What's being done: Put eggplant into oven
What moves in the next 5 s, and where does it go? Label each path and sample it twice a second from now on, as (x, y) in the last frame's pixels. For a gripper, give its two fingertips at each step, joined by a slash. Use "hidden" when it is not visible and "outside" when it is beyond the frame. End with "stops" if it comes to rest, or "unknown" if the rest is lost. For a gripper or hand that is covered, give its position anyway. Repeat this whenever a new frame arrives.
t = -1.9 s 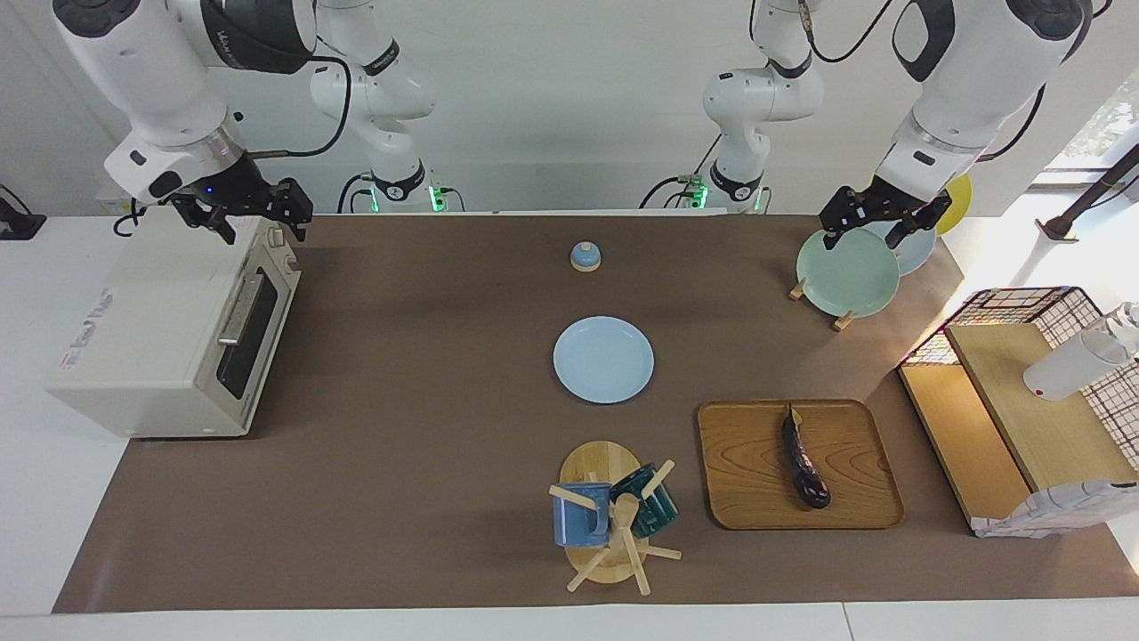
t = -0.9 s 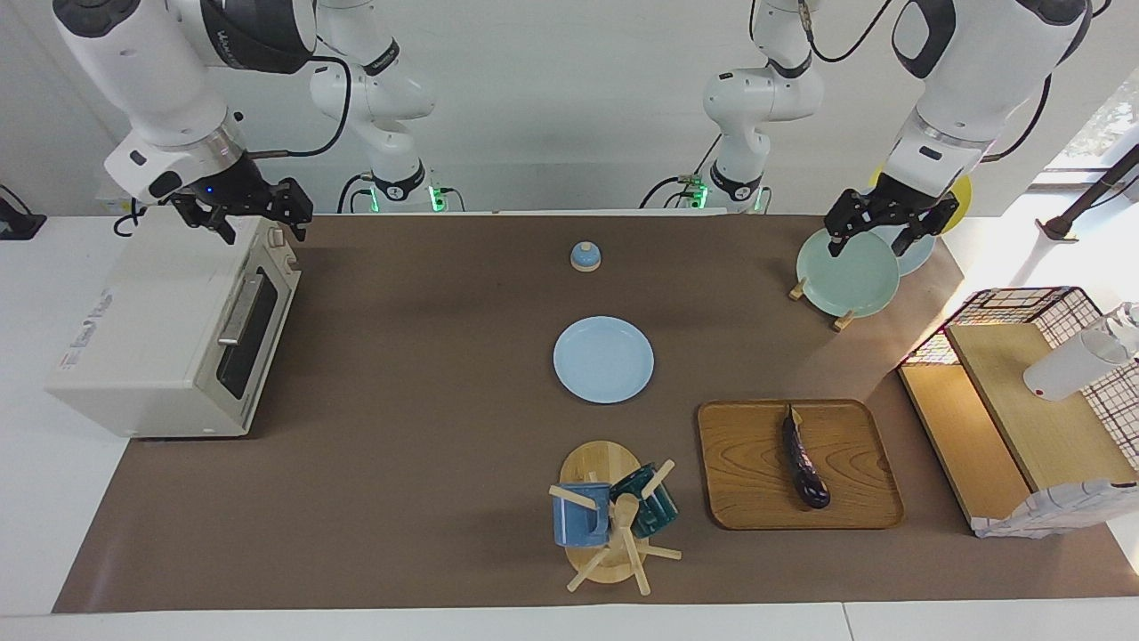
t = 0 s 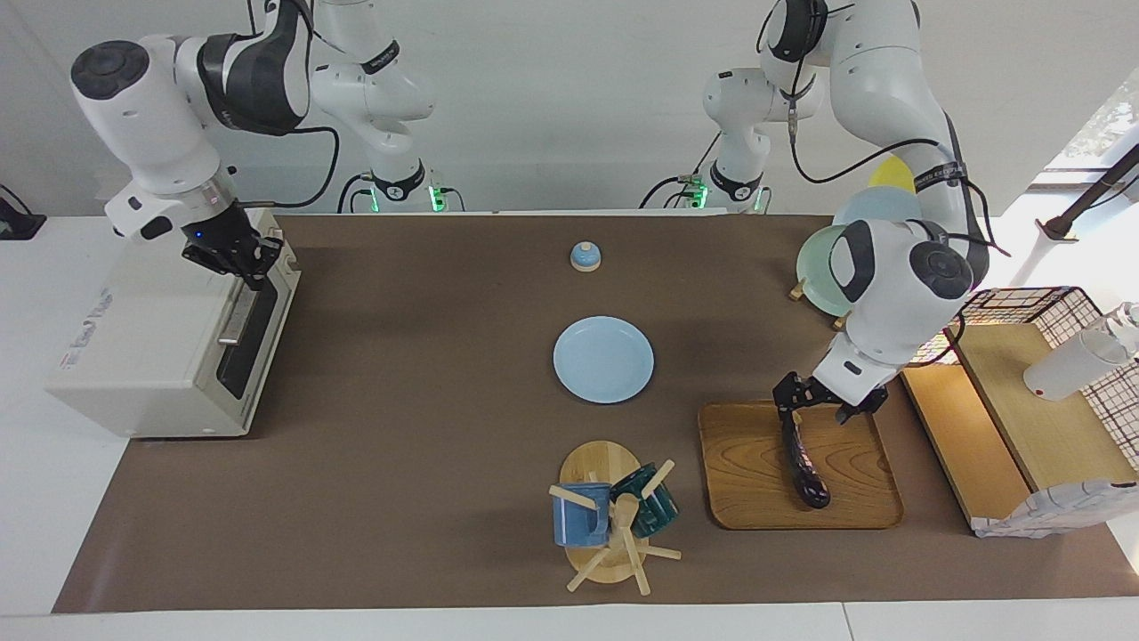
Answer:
purple eggplant: (804, 461) (804, 461) (804, 461) (801, 460) (753, 428) (654, 371) (610, 352) (605, 351) (599, 354) stops
oven door with glass window: (251, 333) (251, 333) (259, 336) (277, 343) (303, 355) stops
robot's left gripper: (785, 419)/(838, 422) (771, 444)/(823, 449) (768, 444)/(815, 450) (785, 450)/(800, 452) (760, 409)/(776, 410) (628, 355)/(643, 356) (592, 342)/(605, 343) (599, 346)/(613, 346) (628, 343)/(675, 342) (744, 322)/(799, 322) (800, 259)/(858, 260)
robot's right gripper: (256, 287)/(256, 287) (242, 303)/(242, 303) (250, 309)/(251, 309) (330, 338)/(330, 338) (358, 362)/(358, 362) (372, 365)/(372, 365) (378, 367)/(393, 367) (367, 355)/(416, 355) (380, 357)/(430, 354) (468, 343)/(521, 335) (621, 349)/(670, 344)

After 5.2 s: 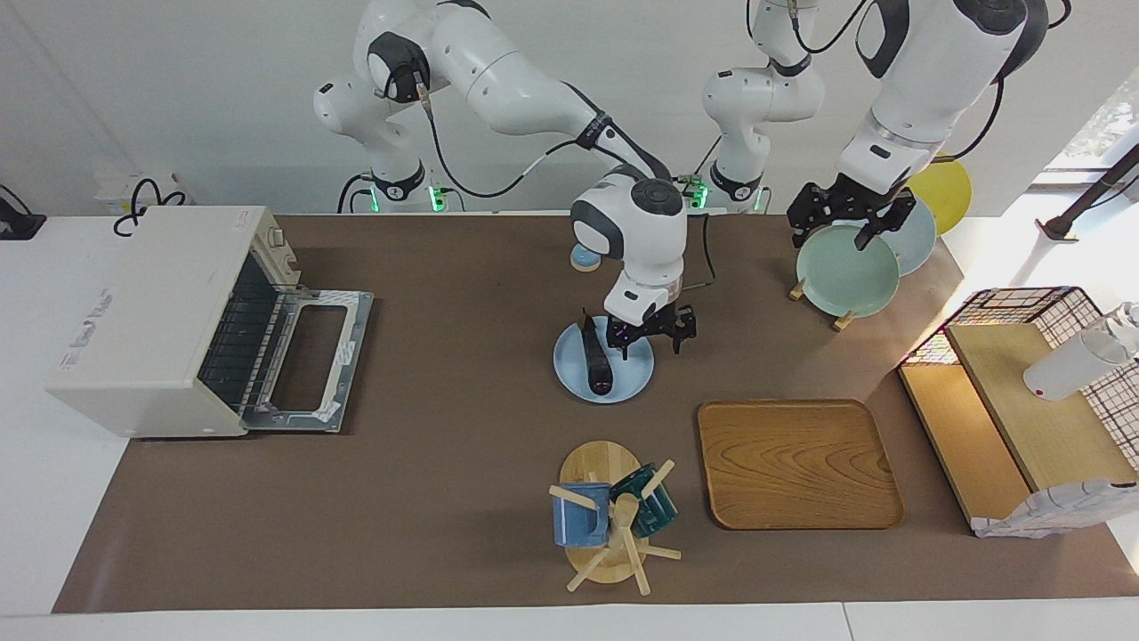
purple eggplant: (596, 356) (595, 356) (586, 351) (498, 343) (378, 334) (252, 328) (240, 329) (244, 334) stops
light blue plate: (603, 360) (603, 359) (594, 356) (503, 343) (385, 332) (266, 323) (256, 326) (260, 332) stops
robot's left gripper: (801, 243)/(859, 244) (814, 242)/(874, 243) (827, 260)/(887, 261) (825, 244)/(884, 244) stops
robot's right gripper: (626, 358)/(673, 353) (635, 354)/(665, 350) (639, 351)/(641, 350) (569, 330)/(570, 330) (395, 317)/(397, 317) (313, 304)/(315, 304) (309, 311)/(311, 311) (307, 317)/(314, 316) (344, 329)/(345, 329) (373, 359)/(374, 359) (372, 361)/(373, 361)

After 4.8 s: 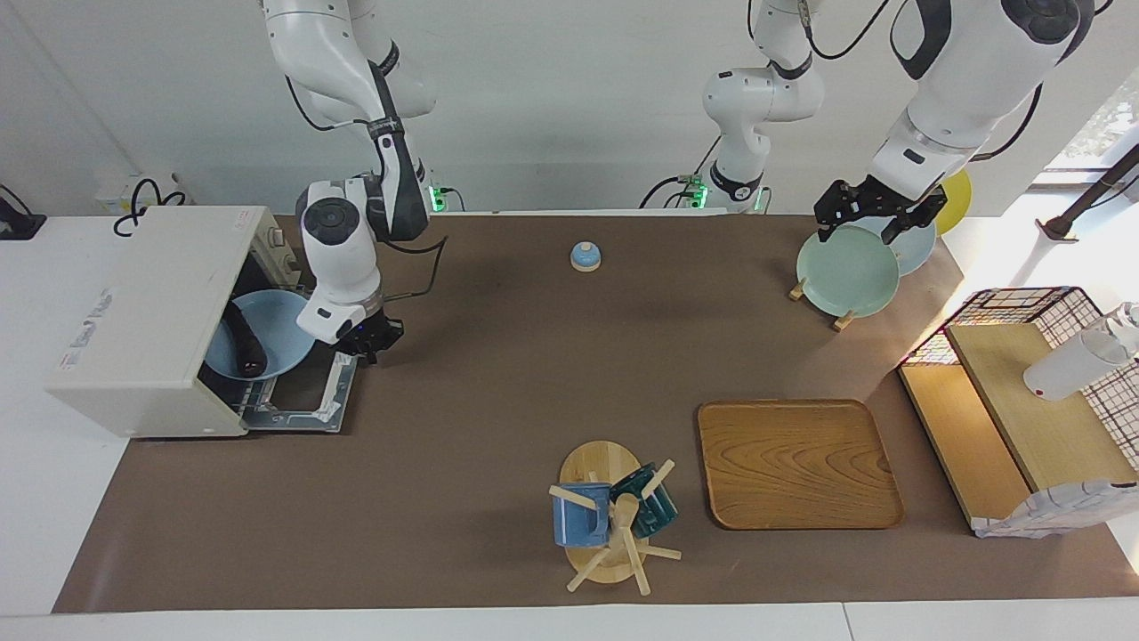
purple eggplant: (244, 338) (244, 338) (244, 338) (215, 335) hidden hidden hidden hidden hidden hidden hidden
light blue plate: (260, 335) (260, 335) (260, 335) (233, 328) (214, 328) stops
oven door with glass window: (308, 360) (308, 360) (308, 360) (281, 343) (259, 336) stops
robot's right gripper: (371, 361)/(372, 361) (372, 359)/(373, 359) (363, 358)/(364, 358) (321, 329)/(321, 329) (249, 304)/(249, 304) (233, 265)/(278, 255) (228, 252)/(294, 241) (245, 256)/(311, 248) (240, 253)/(306, 246) (240, 249)/(307, 241) (237, 243)/(304, 237)

